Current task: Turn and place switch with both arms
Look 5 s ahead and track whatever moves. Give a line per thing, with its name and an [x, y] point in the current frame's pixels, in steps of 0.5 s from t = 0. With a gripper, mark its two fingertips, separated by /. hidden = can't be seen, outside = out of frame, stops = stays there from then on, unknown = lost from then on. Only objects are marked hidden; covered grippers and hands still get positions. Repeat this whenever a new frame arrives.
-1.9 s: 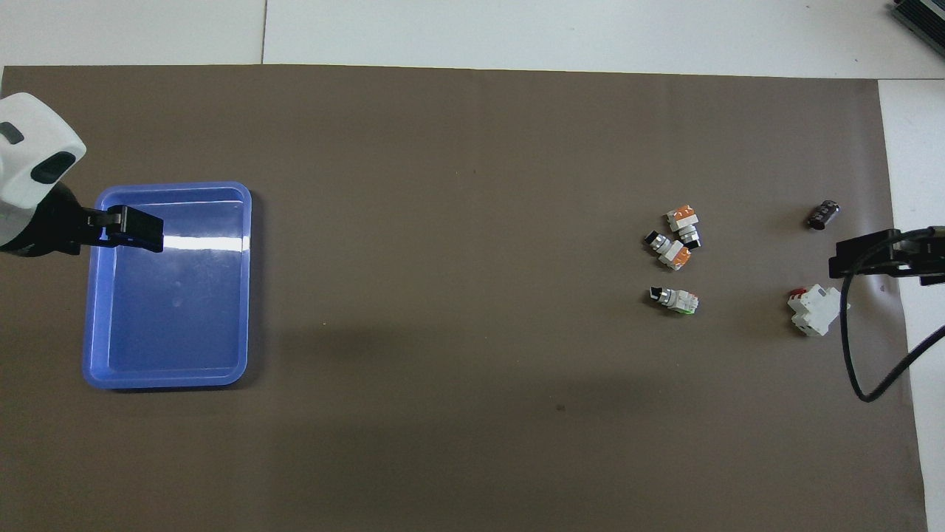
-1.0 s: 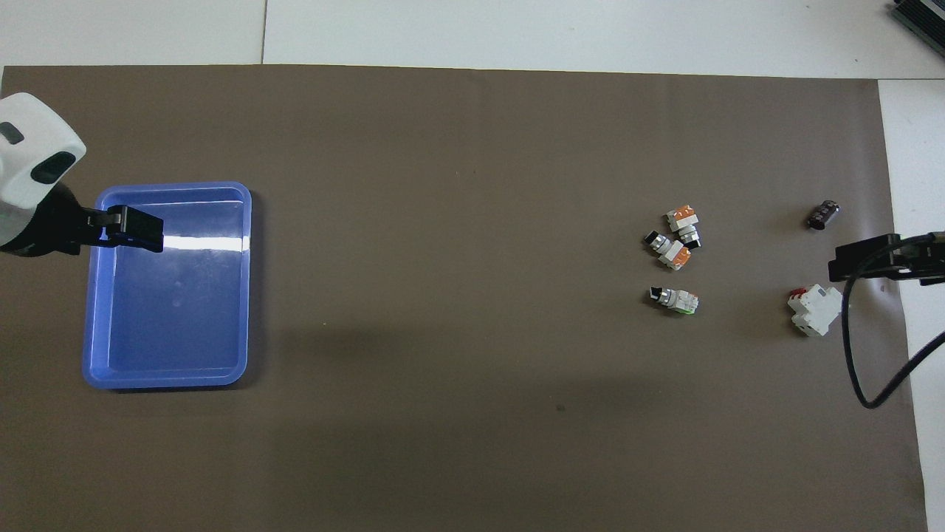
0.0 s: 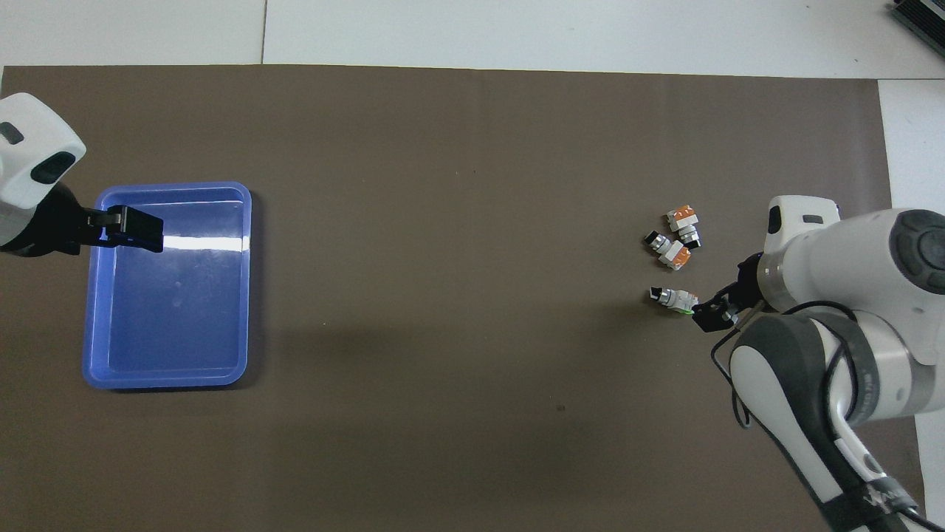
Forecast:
white selector switch with black knob and green/orange base: [673, 300] [673, 300] [673, 300] [673, 300] [673, 299] [670, 299] [658, 297] [577, 278] [464, 266] [392, 274] [367, 279]
robot's right gripper: [745, 270]/[702, 310] [703, 265]/[678, 311] [698, 282]/[676, 327] [702, 286]/[681, 330] [697, 284]/[679, 325] [686, 294]/[677, 313] [665, 289]/[663, 307] [571, 263]/[570, 285] [461, 253]/[459, 281] [400, 256]/[395, 286] [376, 266]/[371, 297]

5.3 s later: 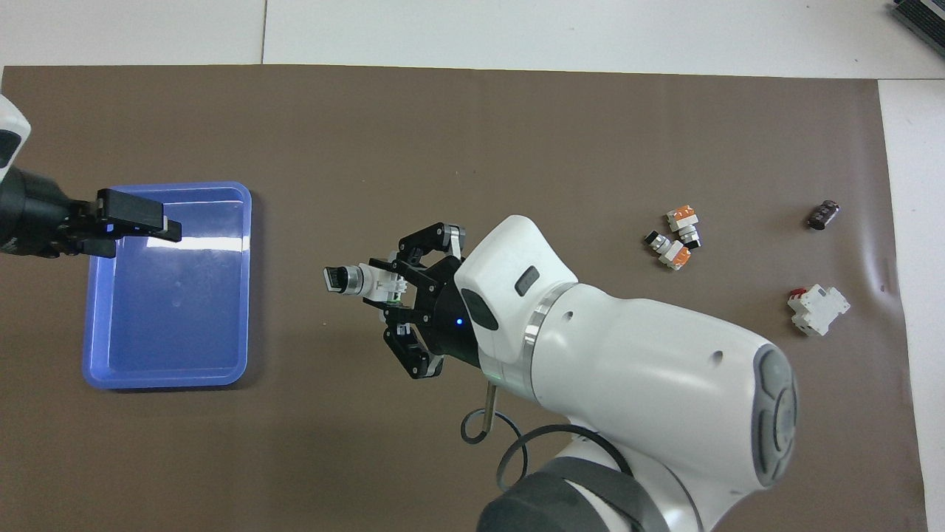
robot's left gripper: [175, 232]/[113, 247] [186, 212]/[136, 243] [177, 215]/[143, 266] [244, 219]/[215, 277] [302, 247]/[269, 296] [323, 263]/[293, 303] [340, 281]/[316, 306] [339, 286]/[322, 302] [342, 287]/[333, 296] stops

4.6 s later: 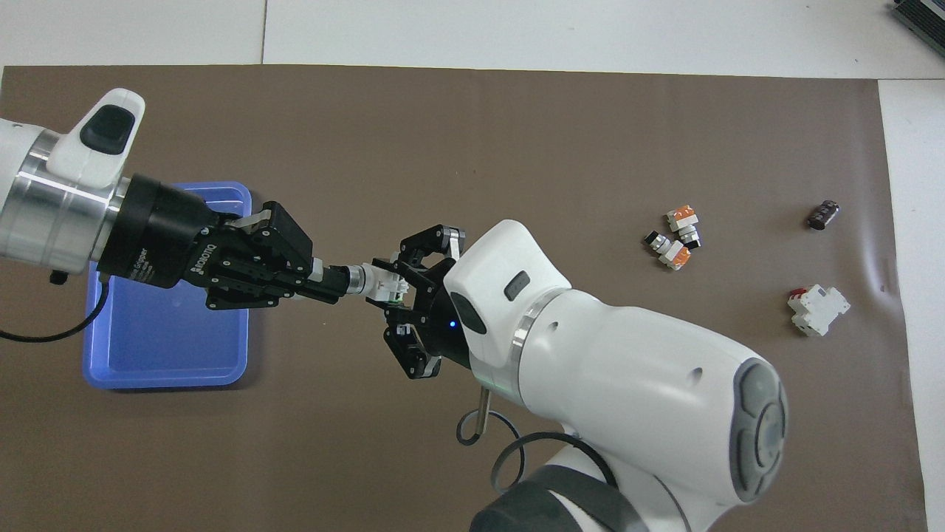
white selector switch with black knob and green/orange base: [366, 281] [367, 283] [366, 287] [364, 287] [355, 292] [351, 293] [345, 290] [320, 283] [277, 276] [186, 282] [125, 299]
robot's left gripper: [342, 285]/[337, 290] [344, 286]/[339, 292] [344, 287]/[339, 295] [342, 277]/[339, 286] [331, 281]/[329, 291] [328, 282]/[327, 291] [327, 281]/[326, 290] [286, 270]/[286, 279] [266, 266]/[265, 274] [172, 270]/[171, 277] [88, 299]/[85, 305]
robot's right gripper: [381, 265]/[375, 295] [381, 267]/[376, 297] [380, 273]/[375, 302] [378, 270]/[372, 300] [367, 278]/[362, 307] [365, 279]/[360, 308] [364, 279]/[359, 307] [377, 250]/[363, 309] [401, 231]/[379, 316] [590, 154]/[554, 223] [708, 138]/[648, 188]

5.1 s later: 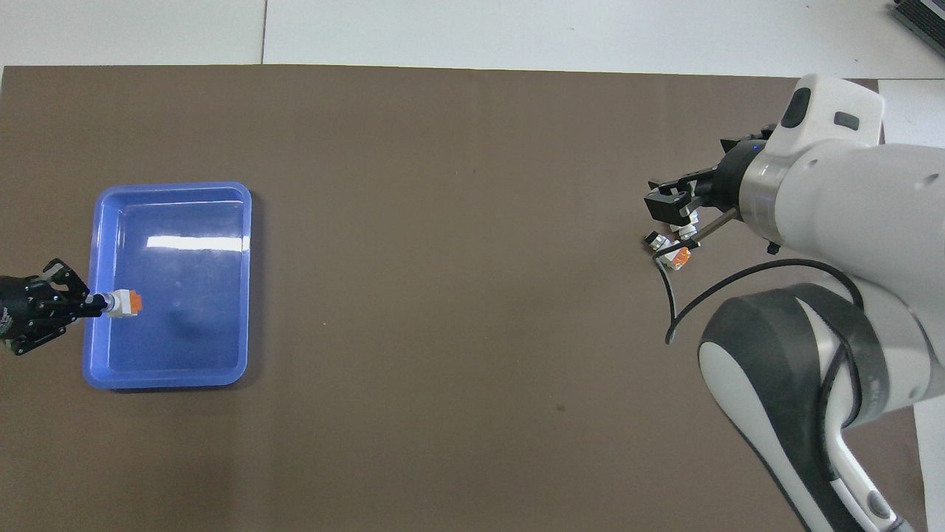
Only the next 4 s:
white selector switch with black knob and green/orange base: [118, 303] [125, 320] [122, 330] stops
robot's left gripper: [96, 301]/[93, 307] [110, 322]/[106, 326] [103, 331]/[98, 335] [105, 305]/[61, 331] [113, 256]/[51, 281] [164, 252]/[84, 262] [157, 234]/[71, 248] [134, 226]/[44, 239] [97, 230]/[5, 232]
robot's right gripper: [725, 143]/[658, 183] [830, 160]/[746, 181] [940, 215]/[848, 218] outside/[858, 243] outside/[859, 253] [934, 274]/[845, 269] stops

